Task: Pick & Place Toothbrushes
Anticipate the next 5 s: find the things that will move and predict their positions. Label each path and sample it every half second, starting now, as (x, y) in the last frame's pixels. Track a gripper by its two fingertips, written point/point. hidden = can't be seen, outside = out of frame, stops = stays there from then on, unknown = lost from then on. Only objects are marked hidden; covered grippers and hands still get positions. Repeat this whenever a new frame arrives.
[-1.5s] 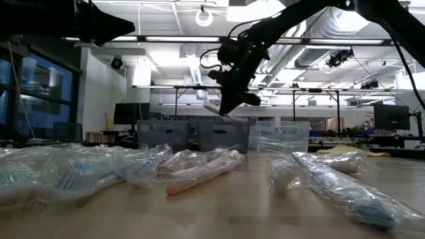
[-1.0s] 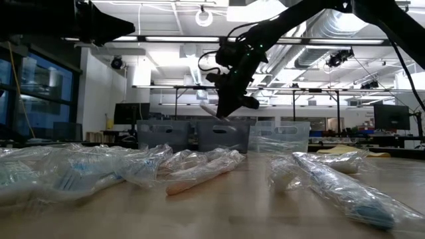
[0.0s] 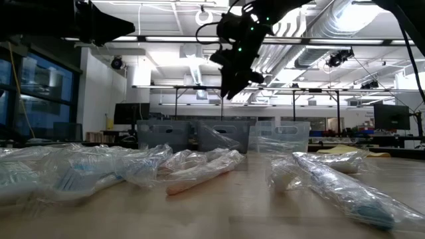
wrapped pink toothbrush: (220, 136) (220, 136) (220, 136) (220, 136) (220, 131) (221, 125) (223, 132) (223, 141) hidden hidden hidden
robot's right gripper: (222, 98)/(227, 100) (211, 124)/(217, 125) (213, 129)/(219, 130) (210, 131)/(215, 133) (213, 130)/(213, 130) (218, 123)/(218, 123) (218, 121)/(222, 124) (243, 111)/(249, 115) (261, 89)/(266, 89) (290, 128)/(295, 127) (313, 147)/(324, 143)

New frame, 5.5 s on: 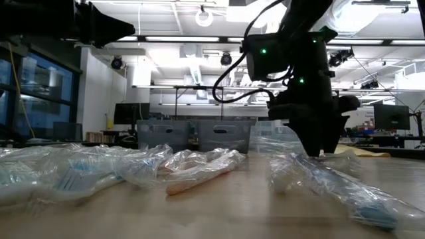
wrapped green toothbrush: (335, 160) (362, 161) (312, 112) (272, 93) (272, 115) (273, 129) (274, 134) (276, 137) stops
wrapped pink and white toothbrush: (315, 163) (315, 163) (315, 163) (315, 163) (315, 163) (315, 163) (315, 163) (315, 163) (315, 163) (315, 163) (331, 161)
robot's right gripper: (318, 161)/(331, 156) (324, 160)/(325, 159) (290, 106)/(291, 106) (260, 89)/(260, 89) (266, 119)/(266, 119) (264, 125)/(267, 125) (268, 116)/(275, 117) (270, 101)/(279, 102) (279, 125)/(291, 126) (275, 147)/(288, 149) (282, 162)/(288, 162)

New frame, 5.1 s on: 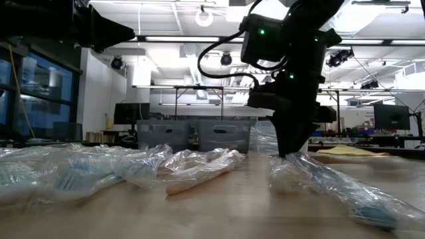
wrapped pink and white toothbrush: (335, 161) (275, 118) (238, 97) (227, 104) (225, 117) (225, 125) hidden hidden hidden hidden hidden
robot's right gripper: (285, 162)/(287, 162) (237, 115)/(238, 115) (211, 80)/(212, 81) (206, 96)/(206, 96) (209, 110)/(210, 110) (210, 114)/(213, 115) (215, 110)/(223, 114) (235, 93)/(241, 95) (274, 98)/(272, 99) (317, 116)/(302, 112) (324, 124)/(298, 119)

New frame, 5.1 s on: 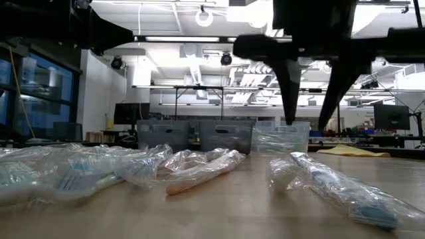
wrapped dark blue toothbrush: (345, 191) (339, 189) (264, 172) (256, 128) (247, 84) (234, 48) (205, 43) (175, 38) (168, 37) (175, 38) (170, 38)
wrapped red toothbrush: (284, 175) (286, 175) (246, 164) (247, 165) stops
wrapped orange toothbrush: (204, 173) (204, 173) (195, 172) stops
robot's left gripper: (134, 37)/(132, 34) (134, 37)/(132, 34) (134, 37)/(132, 34) (134, 37)/(132, 34) (134, 37)/(132, 33) (133, 34)/(131, 31) (132, 30)/(129, 26) (150, 22)/(148, 17) (173, 27)/(172, 23) (172, 30)/(170, 23) (172, 34)/(171, 25)
robot's right gripper: (321, 130)/(294, 125) (324, 163)/(297, 157) (330, 164)/(328, 164) outside (356, 79)/(356, 79) (260, 72)/(260, 72) (192, 74)/(193, 74) (170, 67)/(170, 67) (169, 70)/(169, 70) (173, 76)/(173, 76) (170, 74)/(170, 75)

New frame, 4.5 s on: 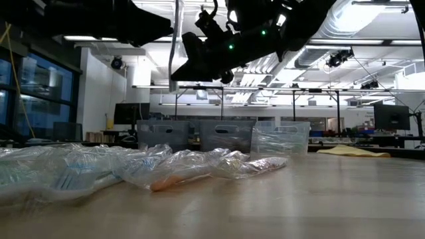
wrapped dark blue toothbrush: (175, 38) (170, 38) (167, 39) (167, 49) (164, 75) (165, 99) (164, 121) (164, 132) hidden hidden hidden
wrapped red toothbrush: (250, 166) (250, 166) (250, 166) (250, 166) (250, 166) (250, 166) (250, 166) (250, 166) (250, 166) (250, 166) (260, 161)
robot's left gripper: (172, 30)/(170, 23) (172, 34)/(171, 25) (171, 27)/(171, 27) (171, 37)/(171, 37) (169, 74)/(168, 74) (167, 103)/(166, 104) (172, 119)/(171, 120) (172, 122)/(170, 124) (177, 113)/(169, 122) (173, 80)/(171, 85) (162, 75)/(159, 74)
robot's right gripper: (173, 76)/(173, 76) (170, 74)/(170, 75) (170, 75)/(170, 75) (176, 69)/(180, 72) (196, 63)/(204, 70) (197, 64)/(204, 71) (197, 65)/(204, 72) (197, 65)/(204, 72) (202, 72)/(208, 78) (257, 106)/(252, 109) (286, 157)/(267, 153)

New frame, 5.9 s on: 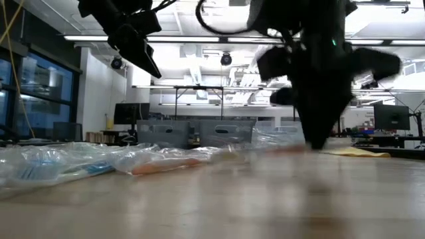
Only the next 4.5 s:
wrapped red toothbrush: (282, 151) (226, 88) (224, 102) (226, 116) (228, 125) (227, 133) stops
robot's left gripper: (159, 77)/(156, 76) (152, 67)/(150, 65) (144, 67)/(142, 66) (143, 71)/(140, 70) (142, 72)/(140, 70) stops
robot's right gripper: (316, 148)/(315, 148) (240, 94)/(241, 94) (231, 107)/(231, 107) (229, 121)/(230, 122) (234, 126)/(236, 126) (232, 115)/(240, 117) (230, 119)/(230, 119) (235, 134)/(235, 134) (242, 134)/(242, 134) (245, 128)/(245, 128)

